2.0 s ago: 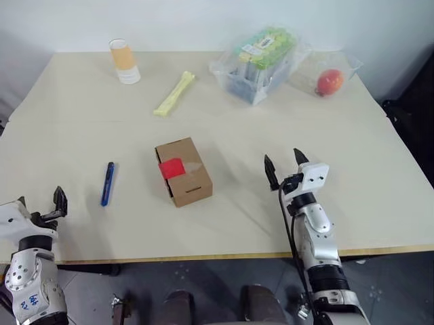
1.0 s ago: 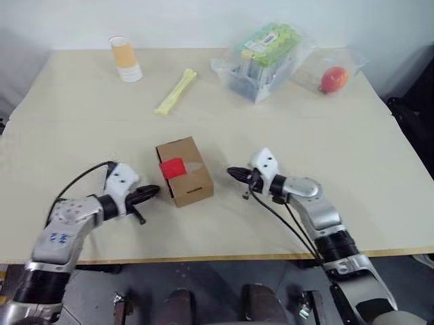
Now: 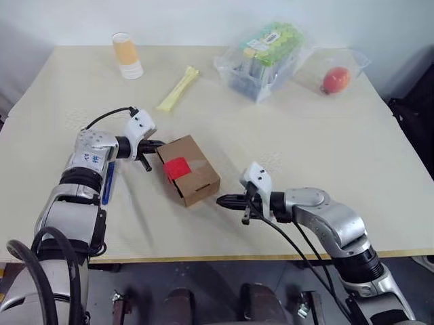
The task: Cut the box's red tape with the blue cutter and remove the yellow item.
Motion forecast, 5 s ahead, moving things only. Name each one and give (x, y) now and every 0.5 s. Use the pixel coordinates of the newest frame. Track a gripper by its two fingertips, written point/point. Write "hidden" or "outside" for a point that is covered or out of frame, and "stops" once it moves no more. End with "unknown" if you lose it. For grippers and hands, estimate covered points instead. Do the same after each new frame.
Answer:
cardboard box with red tape: (188, 171) (214, 176) (216, 173) (231, 180) (242, 172) (245, 173) (248, 174) stops
blue cutter: (108, 183) hidden (109, 182) (110, 180) (110, 180) (115, 179) (120, 177) (120, 177) (117, 179) (163, 201) (209, 224)
left gripper: (165, 143)/(165, 145) (185, 196)/(184, 198) (178, 149)/(178, 151) (212, 196)/(212, 198) (231, 193)/(231, 195) (137, 207)/(149, 205) (26, 238)/(53, 232) (46, 204)/(84, 205) (103, 184)/(134, 183) (153, 203)/(170, 205) (203, 222)/(207, 227)
right gripper: (216, 202)/(217, 200) (243, 157)/(244, 155) (263, 208)/(264, 206) (254, 177)/(254, 175) (259, 160)/(260, 158) (264, 187)/(265, 168) (257, 225)/(259, 184) (252, 232)/(254, 187) (247, 231)/(250, 185) (255, 245)/(257, 205) (263, 259)/(264, 225)

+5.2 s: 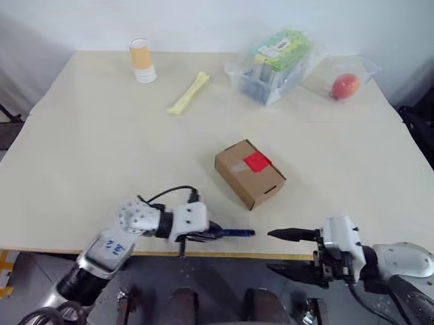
blue cutter: (228, 233) (237, 234) (242, 231) (241, 225) (240, 220) (240, 219) (255, 217) (287, 184) (290, 138) (285, 142) (281, 146)
left gripper: (223, 230)/(222, 236) (232, 230)/(230, 236) (236, 227)/(234, 233) (236, 221)/(235, 228) (236, 215)/(235, 223) (237, 213)/(236, 222) (212, 197)/(213, 207) (202, 164)/(205, 170) (246, 155)/(246, 157) (247, 157)/(247, 159) (249, 159)/(249, 161)
right gripper: (267, 265)/(267, 234) (258, 245)/(259, 234) (253, 233)/(254, 229) (252, 229)/(255, 225) (251, 226)/(257, 220) (249, 223)/(253, 219) (269, 221)/(270, 217) (307, 187)/(308, 183) (307, 137)/(309, 135) (301, 141)/(302, 138) (294, 144)/(295, 142)

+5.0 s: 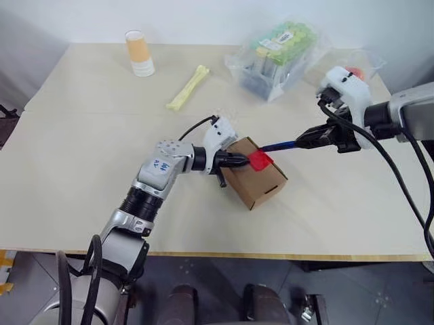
blue cutter: (281, 146) (284, 151) (287, 156) (289, 161) (291, 169) (293, 178) (294, 183) (286, 175) (276, 169) (267, 173) (266, 163)
left gripper: (249, 159)/(249, 161) (251, 160)/(251, 162) (252, 161)/(252, 163) (252, 161)/(252, 163) (251, 162)/(251, 164) (251, 162)/(251, 164) (252, 159)/(251, 164) (258, 144)/(253, 167) (267, 138)/(257, 173) (266, 159)/(259, 177) (254, 157)/(251, 166)
right gripper: (294, 144)/(295, 142) (298, 152)/(299, 148) (302, 161)/(304, 157) (304, 171)/(307, 167) (307, 183)/(310, 178) (309, 195)/(312, 189) (311, 203)/(314, 197) (301, 198)/(306, 191) (289, 193)/(295, 187) (279, 195)/(285, 188) (288, 182)/(292, 178)

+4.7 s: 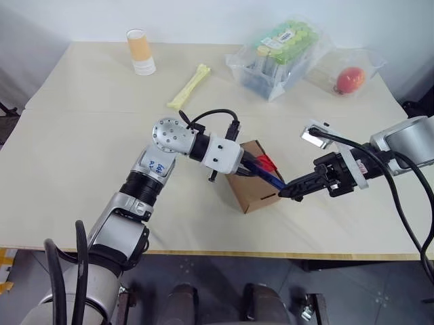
blue cutter: (265, 175) (267, 155) (266, 160) (266, 161) (267, 160) (267, 159) (265, 153) (288, 139) (289, 140) (288, 144) (285, 142)
left gripper: (260, 165)/(256, 174) (250, 152)/(247, 160) (253, 156)/(251, 165) (255, 157)/(253, 166) (256, 156)/(254, 165) (257, 153)/(255, 164) (259, 141)/(258, 159) (245, 143)/(246, 152) (250, 154)/(250, 158) (251, 157)/(251, 160) (251, 159)/(251, 161)
right gripper: (278, 195)/(283, 188) (295, 173)/(297, 171) (279, 168)/(282, 165) (270, 166)/(273, 162) (269, 164)/(271, 159) (271, 160)/(272, 157) (274, 156)/(275, 153) (294, 142)/(296, 139) (293, 143)/(294, 139) (289, 147)/(291, 143) (288, 144)/(289, 141)

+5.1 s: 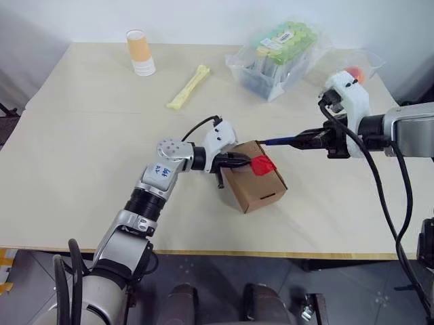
blue cutter: (285, 142) (286, 144) (288, 146) (287, 147) (285, 149) (286, 151) (288, 154) (289, 161) (296, 173) (327, 161) (342, 161)
left gripper: (251, 159)/(251, 161) (252, 161)/(252, 163) (252, 162)/(252, 164) (253, 162)/(253, 164) (253, 162)/(253, 165) (254, 165)/(254, 167) (255, 166)/(255, 169) (253, 167)/(253, 170) (252, 168)/(252, 171) (250, 161)/(250, 164) (238, 158)/(238, 160)
right gripper: (288, 144)/(289, 140) (289, 146)/(290, 143) (290, 149)/(291, 146) (289, 150)/(290, 147) (288, 152)/(289, 148) (286, 153)/(288, 150) (288, 157)/(289, 154) (292, 166)/(294, 161) (299, 179)/(302, 174) (336, 170)/(340, 165) (337, 171)/(341, 167)

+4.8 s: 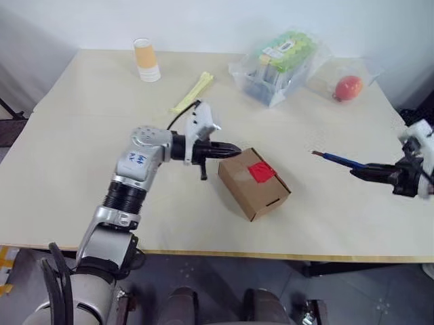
cardboard box with red tape: (254, 184) (253, 183) (253, 183) (242, 194) (239, 197) (240, 197) (242, 196) (242, 196) (241, 195) (237, 195) (234, 196)
blue cutter: (342, 161) hidden hidden (335, 178) hidden hidden hidden hidden hidden (328, 183) hidden
left gripper: (241, 150)/(241, 152) (233, 170)/(233, 172) (224, 190)/(224, 192) (214, 202)/(214, 204) (227, 181)/(227, 183) (232, 179)/(232, 181) (234, 185)/(234, 187) (232, 186)/(232, 188) (230, 187)/(230, 189) (225, 187)/(225, 189) (222, 185)/(222, 187)
right gripper: (350, 172)/(355, 167) (317, 170)/(320, 166) (284, 167)/(285, 165) (264, 197)/(264, 195) (265, 188)/(276, 177) (258, 184)/(274, 171) (257, 183)/(274, 170) (260, 184)/(277, 171) (263, 186)/(281, 172) (251, 189)/(268, 178) (244, 190)/(260, 181)

